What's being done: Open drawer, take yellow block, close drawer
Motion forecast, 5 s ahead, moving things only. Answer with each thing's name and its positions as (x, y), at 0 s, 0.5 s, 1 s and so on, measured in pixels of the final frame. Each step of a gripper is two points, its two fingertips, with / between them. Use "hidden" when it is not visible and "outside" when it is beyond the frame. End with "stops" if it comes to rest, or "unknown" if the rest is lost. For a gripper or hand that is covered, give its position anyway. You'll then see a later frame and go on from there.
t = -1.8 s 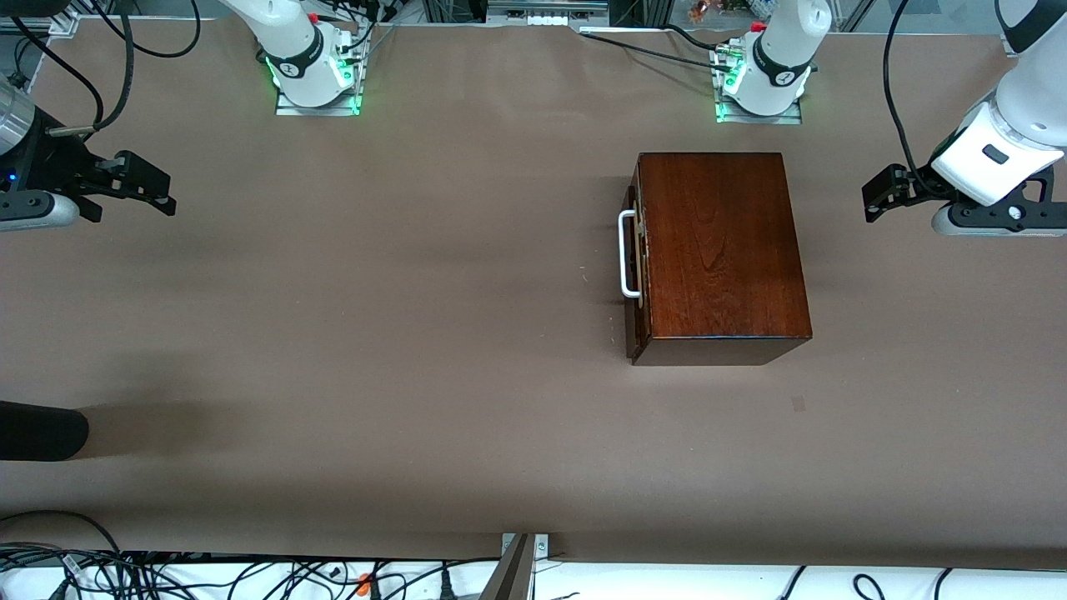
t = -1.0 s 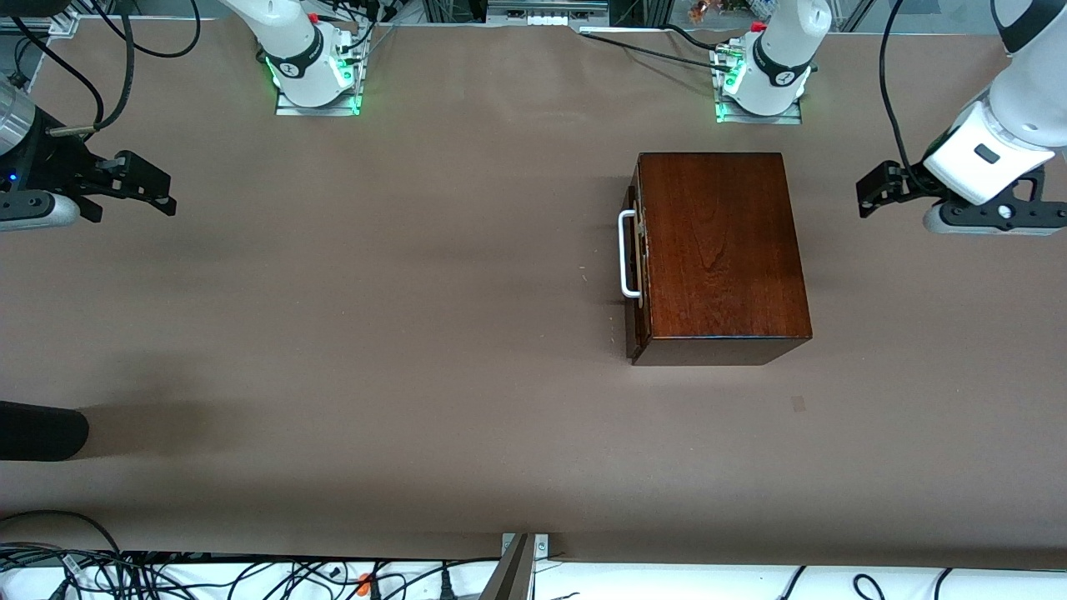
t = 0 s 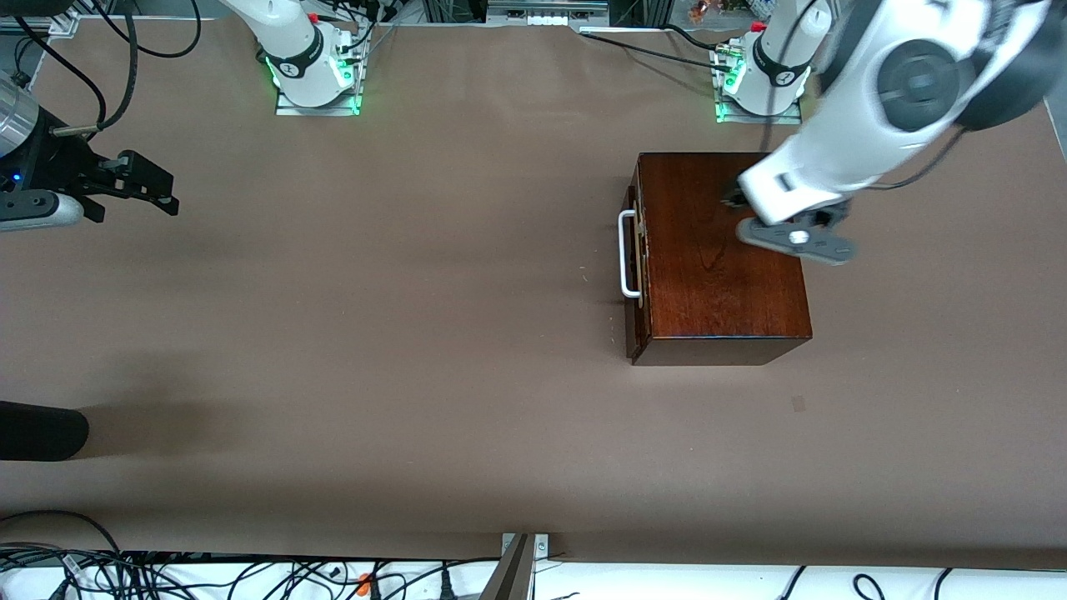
wooden drawer with white handle: (704, 257) (704, 257) (704, 257) (704, 257) (704, 257) (704, 257) (704, 257) (686, 257) (668, 257) (646, 257) (637, 257)
yellow block: hidden hidden hidden hidden hidden hidden hidden hidden (628, 240) (609, 240) (599, 240)
robot's left gripper: (730, 209)/(789, 225) (622, 225)/(676, 235) (576, 220)/(625, 226) (585, 229)/(632, 234) (585, 233)/(631, 239) (579, 238)/(624, 242) (577, 242)/(622, 245) (556, 242)/(602, 245) (539, 239)/(584, 244) (517, 236)/(562, 243) (510, 234)/(555, 242)

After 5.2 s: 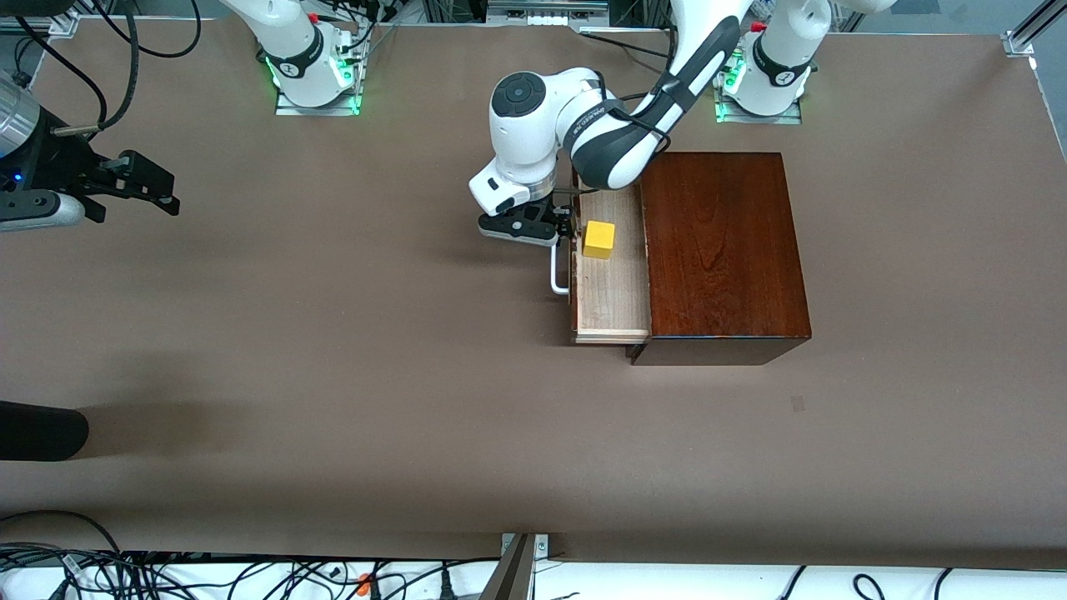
robot's left gripper: (510, 234)/(555, 242) (522, 223)/(567, 232) (555, 204)/(610, 206) (688, 227)/(754, 230) (825, 232)/(894, 243) (866, 214)/(935, 223) stops
robot's right gripper: (106, 216)/(174, 210) (106, 216)/(174, 210) (120, 216)/(188, 208) (120, 216)/(188, 208) (118, 216)/(186, 208) (125, 226)/(194, 217) (207, 235)/(270, 220) (383, 228)/(434, 193) (496, 226)/(542, 193) (570, 244)/(602, 205) (593, 258)/(604, 215)

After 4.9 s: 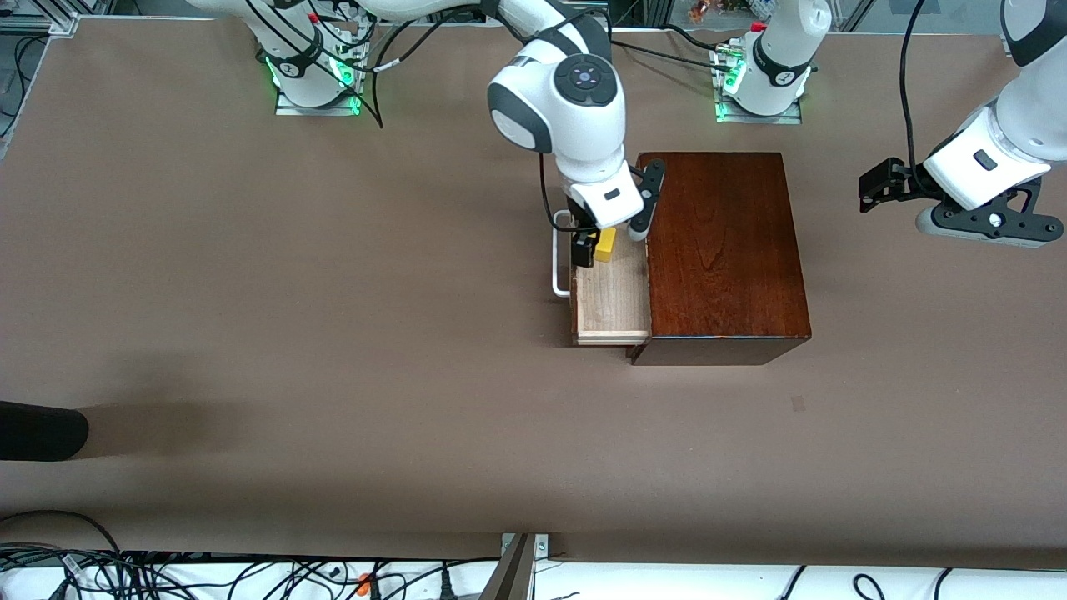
yellow block: (598, 242) (598, 242) (598, 242) (598, 242) (598, 242) (597, 241) (557, 217) (412, 239) (261, 289) (231, 303) (248, 305)
robot's left gripper: (865, 206)/(932, 215) (864, 205)/(931, 216) (864, 205)/(931, 216) (864, 205)/(931, 216) (864, 205)/(931, 216) (864, 205)/(930, 216) (864, 205)/(930, 216) (798, 182)/(863, 203) (669, 141)/(718, 176) (558, 162)/(582, 209) (528, 191)/(524, 236)
robot's right gripper: (587, 265)/(602, 222) (601, 239)/(608, 197) (596, 239)/(601, 197) (598, 249)/(604, 208) (596, 260)/(601, 221) (594, 258)/(596, 234) (582, 221)/(588, 193) (399, 247)/(423, 215) (214, 304)/(246, 278) (206, 323)/(237, 303) (220, 318)/(252, 306)

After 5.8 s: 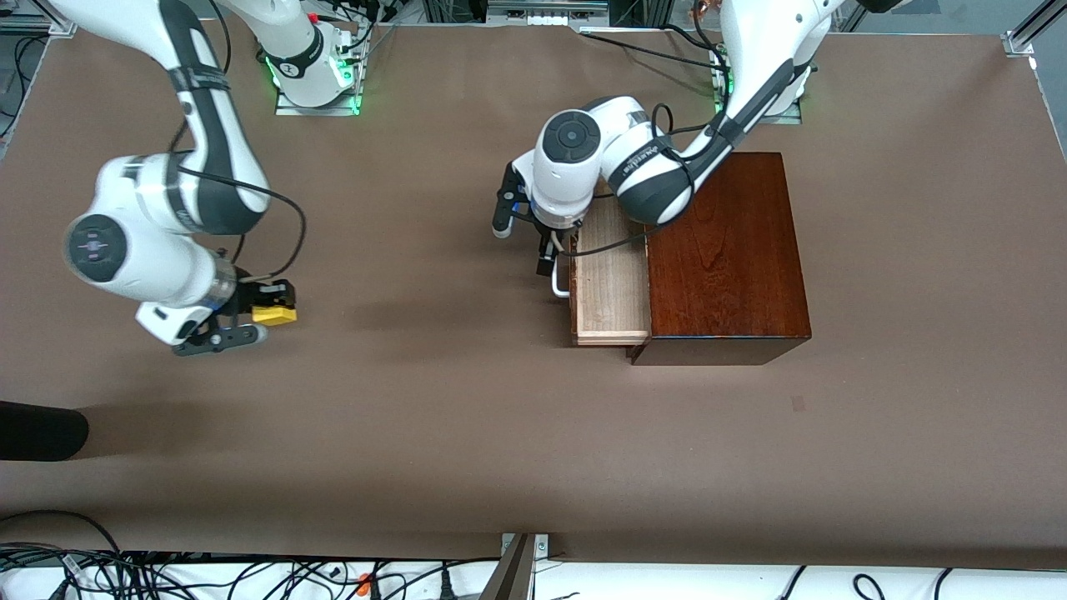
wooden drawer with white handle: (637, 257) (650, 257) (666, 257) (686, 257) (696, 257) stops
yellow block: (273, 308) (295, 313) (308, 317) stops
robot's left gripper: (555, 226)/(546, 269) (565, 230)/(555, 273) (592, 226)/(583, 271) (615, 226)/(609, 272) (625, 228)/(620, 275) (629, 228)/(625, 275) (633, 229)/(630, 276) (637, 228)/(634, 276) (625, 222)/(628, 272) (642, 193)/(673, 242) (744, 208)/(797, 249)
robot's right gripper: (261, 310)/(289, 305) (285, 314)/(312, 310) (296, 319)/(321, 316) (272, 327)/(319, 320) (191, 247)/(250, 237) (150, 221)/(214, 210) (152, 227)/(216, 217) (143, 230)/(208, 221) (133, 236)/(198, 228) stops

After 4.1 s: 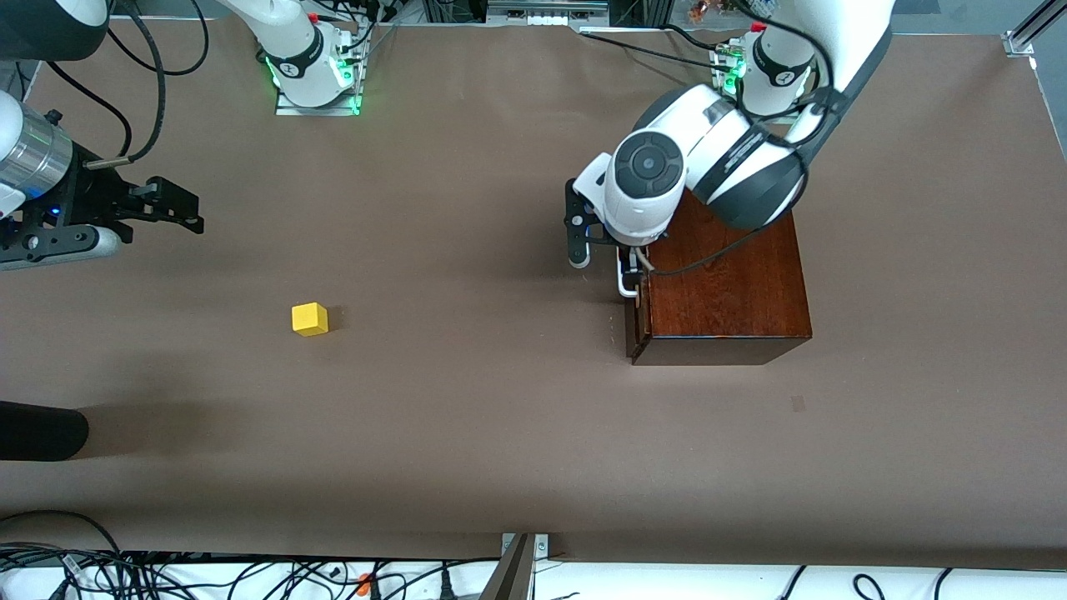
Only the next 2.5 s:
robot's left gripper: (623, 219)/(628, 269) (648, 191)/(683, 239) (755, 210)/(810, 249) (877, 209)/(947, 226) (879, 216)/(950, 217) (883, 208)/(952, 210)

